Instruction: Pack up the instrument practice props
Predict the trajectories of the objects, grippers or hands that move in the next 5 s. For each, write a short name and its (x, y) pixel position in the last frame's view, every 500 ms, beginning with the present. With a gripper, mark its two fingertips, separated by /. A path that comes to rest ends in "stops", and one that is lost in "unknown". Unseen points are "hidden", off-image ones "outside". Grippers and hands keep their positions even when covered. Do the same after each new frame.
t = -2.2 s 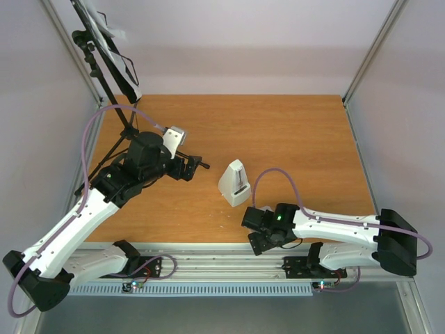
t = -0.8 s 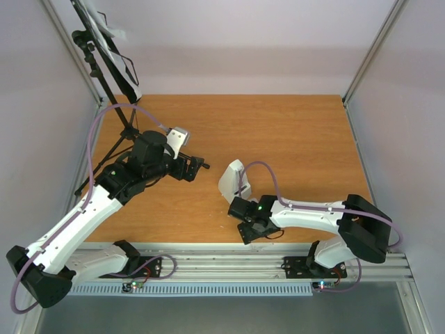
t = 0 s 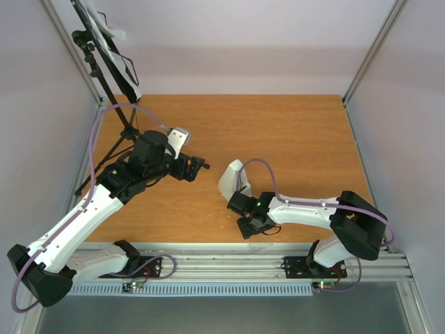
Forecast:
clear plastic metronome cover: (254, 230) (251, 221) (247, 200) (241, 180) stops
robot's left gripper: (179, 149)/(204, 161) (179, 149)/(204, 161) (189, 166)/(212, 174) (196, 167)/(216, 175) (199, 165)/(219, 174) stops
robot's right gripper: (245, 234)/(257, 224) (248, 218)/(260, 208) (237, 187)/(251, 175) (228, 179)/(242, 167) (234, 179)/(248, 168) (233, 181)/(246, 170) stops

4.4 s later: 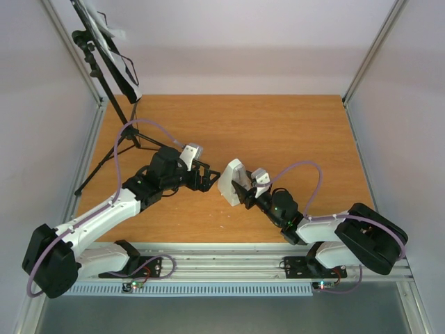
robot's left gripper: (200, 166)/(219, 174) (200, 166)/(219, 174) (200, 166)/(219, 174) (200, 166)/(220, 175) (200, 176)/(219, 184) (210, 186)/(227, 193) stops

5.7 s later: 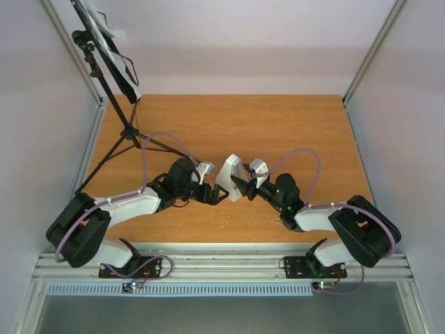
robot's left gripper: (212, 188)/(228, 194) (211, 188)/(228, 194) (210, 185)/(227, 191) (204, 178)/(222, 185) (203, 173)/(222, 181) (220, 156)/(244, 169) (222, 154)/(246, 168) (222, 152)/(245, 166) (226, 156)/(244, 167) (228, 158)/(241, 165) (229, 158)/(239, 164)
robot's right gripper: (231, 178)/(241, 164) (230, 180)/(242, 165) (229, 184)/(245, 163) (232, 182)/(249, 160) (242, 186)/(260, 165) (269, 182)/(294, 166) (269, 185)/(293, 170) stops

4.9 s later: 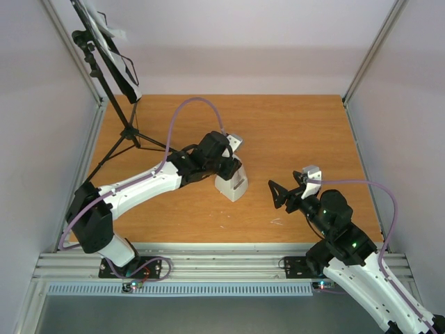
robot's left gripper: (229, 158)/(239, 164) (223, 155)/(244, 169) (205, 174)/(226, 188) (207, 190)/(225, 201) (206, 192)/(223, 203) (207, 195)/(225, 205) (216, 186)/(233, 195) (218, 190)/(237, 201) (220, 189)/(239, 200) (221, 188)/(236, 196) (224, 190)/(234, 195)
robot's right gripper: (268, 186)/(293, 170) (268, 186)/(293, 170) (260, 186)/(282, 169) (233, 168)/(251, 152) (224, 172)/(237, 156) (226, 170)/(235, 157) (226, 169)/(235, 157) stops

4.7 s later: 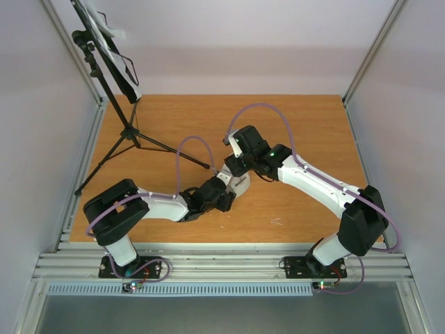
white metronome: (234, 177) (235, 176) (236, 176) (248, 171) (281, 161) (304, 154) (310, 154) (316, 154) (321, 154) stops
clear plastic metronome cover: (239, 173) (240, 173) (241, 172) (252, 168) (284, 157) (307, 151) (313, 151) (319, 150) (323, 150) stops
robot's left gripper: (222, 189)/(235, 195) (225, 191)/(234, 195) (217, 187)/(237, 196) (186, 169)/(211, 175) (173, 163)/(199, 168) (168, 164)/(193, 168) (166, 168)/(192, 171) (153, 168)/(179, 166) (111, 149)/(137, 139) (100, 101)/(124, 97) (107, 96)/(123, 95)
robot's right gripper: (227, 167)/(237, 154) (227, 166)/(237, 154) (228, 166)/(238, 154) (242, 160)/(253, 151) (279, 146)/(293, 141) (315, 138)/(330, 138) (314, 141)/(340, 142) (325, 130)/(357, 132) (296, 138)/(323, 133) (293, 141)/(319, 136) (293, 141)/(319, 136)

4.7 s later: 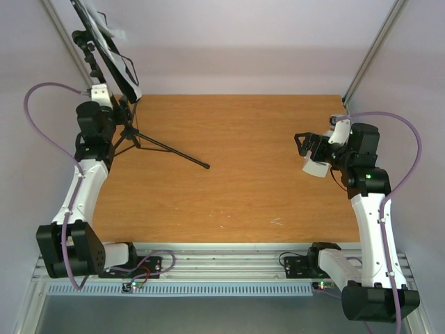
black music stand with sheet music: (118, 94) (118, 94) (118, 94) (120, 94) (129, 93) (142, 93) (158, 96) (187, 99) (195, 100) stops
robot's left gripper: (103, 99)/(125, 96) (107, 93)/(120, 91) (110, 91)/(115, 91) (111, 91)/(116, 91) (121, 89)/(127, 89) (135, 90)/(140, 90) (152, 94)/(157, 95) (189, 100)/(193, 103) (190, 101)/(208, 113) (167, 139)/(190, 145) (152, 170)/(176, 169)
robot's right gripper: (293, 141)/(319, 136) (293, 141)/(318, 136) (293, 141)/(318, 136) (293, 142)/(318, 137) (293, 142)/(318, 137) (293, 142)/(318, 137) (292, 142)/(317, 137) (270, 154)/(292, 143) (253, 178)/(272, 162) (232, 215)/(247, 197) (236, 213)/(252, 196)

